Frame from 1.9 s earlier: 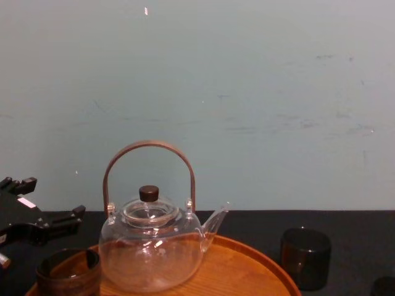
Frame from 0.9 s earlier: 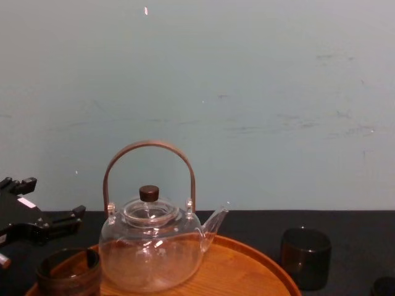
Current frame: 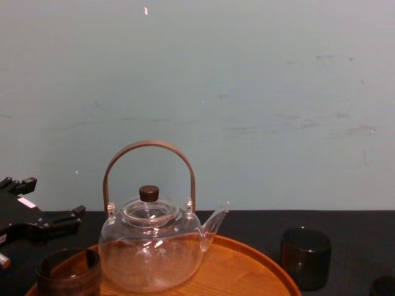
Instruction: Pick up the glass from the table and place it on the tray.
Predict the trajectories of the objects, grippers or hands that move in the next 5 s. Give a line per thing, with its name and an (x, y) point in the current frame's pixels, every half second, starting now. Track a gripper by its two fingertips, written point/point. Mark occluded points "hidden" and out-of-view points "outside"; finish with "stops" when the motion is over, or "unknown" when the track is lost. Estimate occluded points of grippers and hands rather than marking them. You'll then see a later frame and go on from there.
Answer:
smoky glass cup: (388, 290) (372, 262) (356, 234) (297, 242) (240, 256) (228, 281) (226, 292) (226, 294) (227, 295) (228, 295) hidden
right gripper: outside outside (345, 224)/(376, 197) (285, 233)/(315, 201) (228, 249)/(258, 212) (216, 283)/(245, 242) (213, 295)/(243, 263) (214, 295)/(244, 276) (216, 295)/(245, 286) (217, 295)/(246, 287) (221, 295)/(252, 283)

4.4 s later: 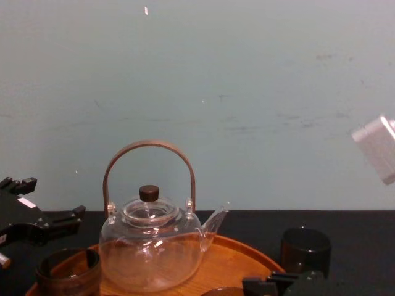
right gripper: (216, 295)/(245, 288) (220, 295)/(251, 283) (225, 295)/(257, 279) (249, 295)/(282, 272) (304, 289)/(337, 260) (335, 259)/(369, 234) (324, 256)/(361, 234) (313, 252)/(353, 233) (304, 251)/(346, 234) (297, 255)/(339, 237) (290, 254)/(330, 237)

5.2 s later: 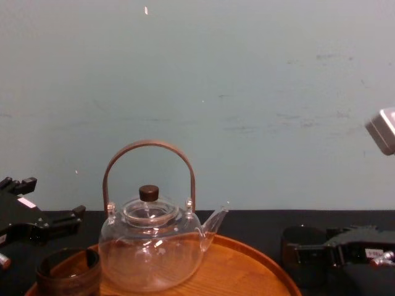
smoky glass cup: (305, 257) (303, 257) (302, 257) (303, 255) (306, 251) (316, 222) (306, 191) (269, 209) (235, 236) (238, 251) (242, 263)
right gripper: (288, 253)/(328, 236) (282, 253)/(323, 236) (281, 253)/(321, 236) (283, 251)/(321, 234) (287, 246)/(324, 230) (301, 218)/(337, 201) (293, 186)/(328, 168) (257, 205)/(289, 182) (224, 234)/(254, 206) (226, 250)/(255, 222) (229, 261)/(258, 233)

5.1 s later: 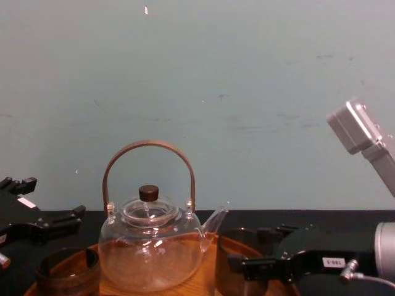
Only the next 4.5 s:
smoky glass cup: (243, 266) (246, 274) (246, 276) stops
right gripper: (230, 263)/(259, 236) (233, 272)/(262, 244) (232, 273)/(263, 243) (232, 275)/(263, 243) (246, 271)/(276, 238) (270, 262)/(298, 229) (320, 228)/(350, 199) (347, 193)/(390, 175) (350, 201)/(393, 181) (352, 205)/(394, 185)

